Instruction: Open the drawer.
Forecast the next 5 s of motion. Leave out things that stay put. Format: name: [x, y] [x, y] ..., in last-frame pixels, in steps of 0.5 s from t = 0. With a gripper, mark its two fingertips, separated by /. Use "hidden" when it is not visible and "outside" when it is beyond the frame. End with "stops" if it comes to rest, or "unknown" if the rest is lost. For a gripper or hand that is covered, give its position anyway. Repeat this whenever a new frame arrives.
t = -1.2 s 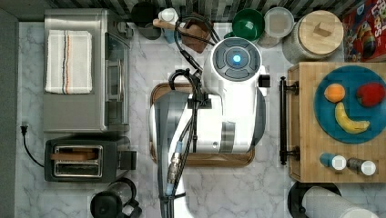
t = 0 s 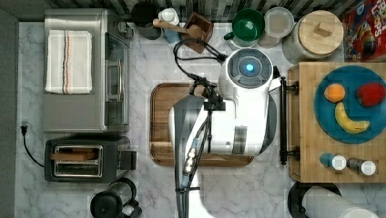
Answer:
robot gripper: [227, 90]/[253, 86] [248, 96]/[274, 95] [275, 103]/[300, 105] [293, 107]/[318, 110] [292, 112]/[318, 114] [281, 117]/[306, 118] [275, 123]/[298, 124] [276, 122]/[295, 124] [277, 122]/[291, 124] [278, 122]/[287, 123] [268, 120]/[274, 122]

